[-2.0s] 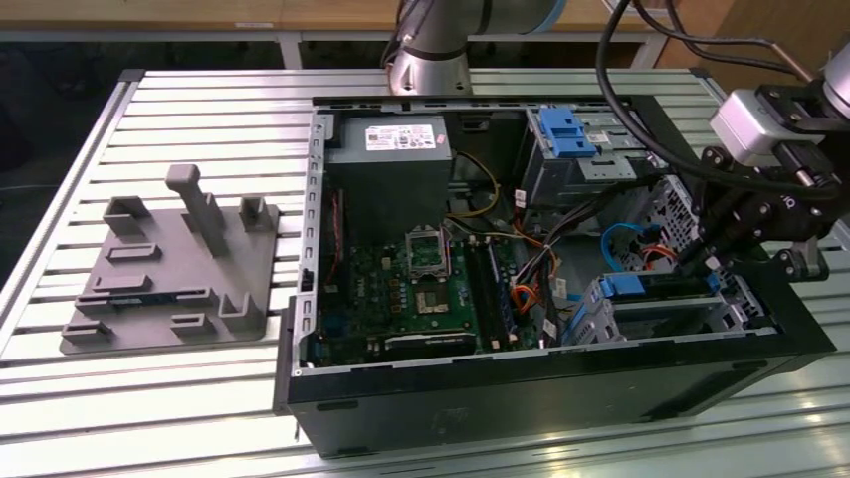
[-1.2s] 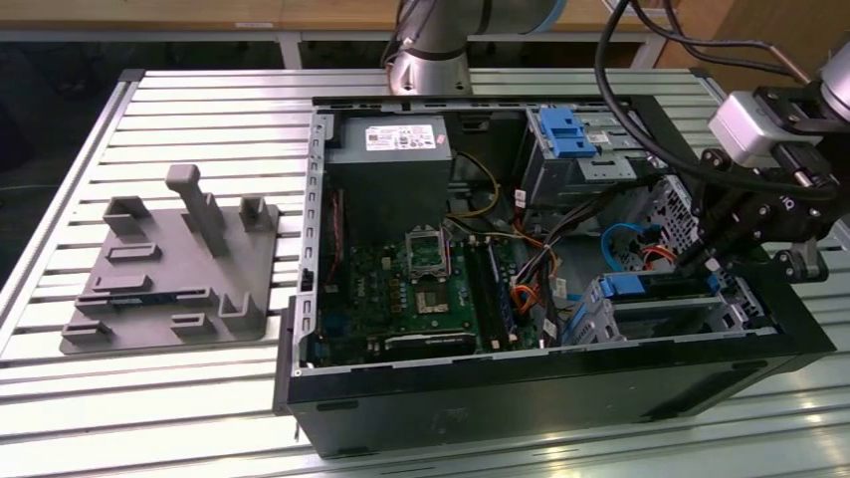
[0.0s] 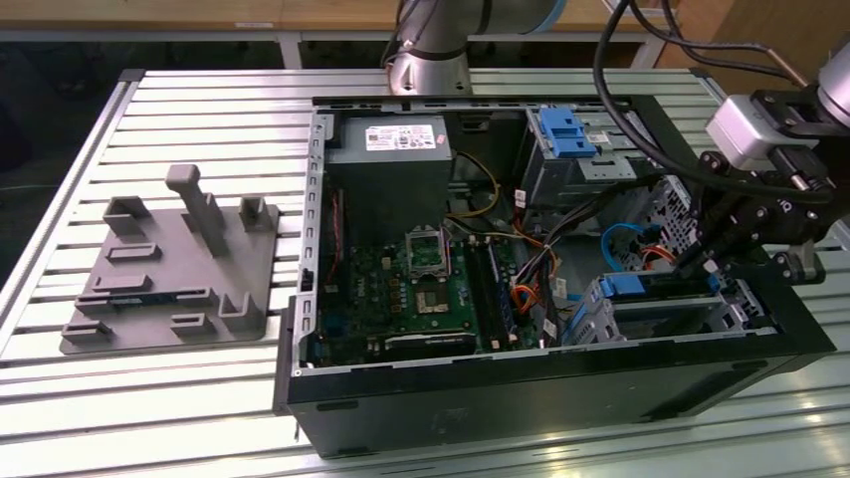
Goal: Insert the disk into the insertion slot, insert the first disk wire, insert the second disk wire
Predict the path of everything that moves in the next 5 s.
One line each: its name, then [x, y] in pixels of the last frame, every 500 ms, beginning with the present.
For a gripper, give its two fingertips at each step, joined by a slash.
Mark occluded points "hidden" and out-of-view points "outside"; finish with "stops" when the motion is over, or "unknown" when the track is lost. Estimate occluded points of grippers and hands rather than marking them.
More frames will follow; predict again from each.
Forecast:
gripper: [686, 272]/[690, 278] [686, 272]/[689, 279] [685, 273]/[688, 279] [684, 274]/[688, 280] [683, 275]/[687, 281] [682, 276]/[686, 282] [679, 270]/[689, 289] [680, 262]/[694, 287] [691, 248]/[706, 273] [705, 232]/[721, 257] [710, 225]/[726, 251]

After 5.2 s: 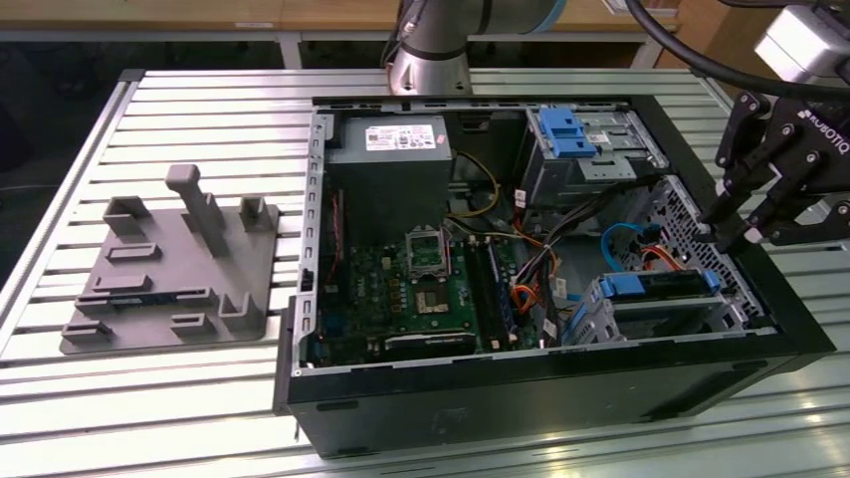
gripper: [710, 224]/[726, 250] [710, 224]/[726, 250] [709, 223]/[725, 249] [707, 220]/[722, 245] [703, 215]/[719, 239] [698, 209]/[714, 232] [694, 203]/[710, 225] [694, 203]/[710, 224] [693, 204]/[710, 225] [693, 204]/[710, 225] [686, 201]/[702, 221]

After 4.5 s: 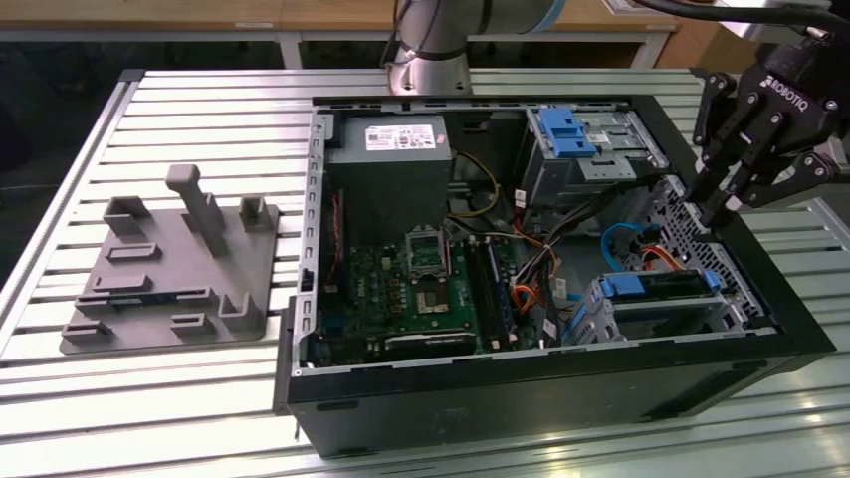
gripper: [693, 204]/[710, 225] [686, 201]/[702, 221] [678, 199]/[694, 219] [676, 200]/[693, 219] [674, 202]/[692, 221] [672, 204]/[691, 223] [663, 208]/[682, 227] [646, 212]/[664, 231] [643, 216]/[662, 235] [649, 219]/[667, 237] [641, 220]/[660, 238]

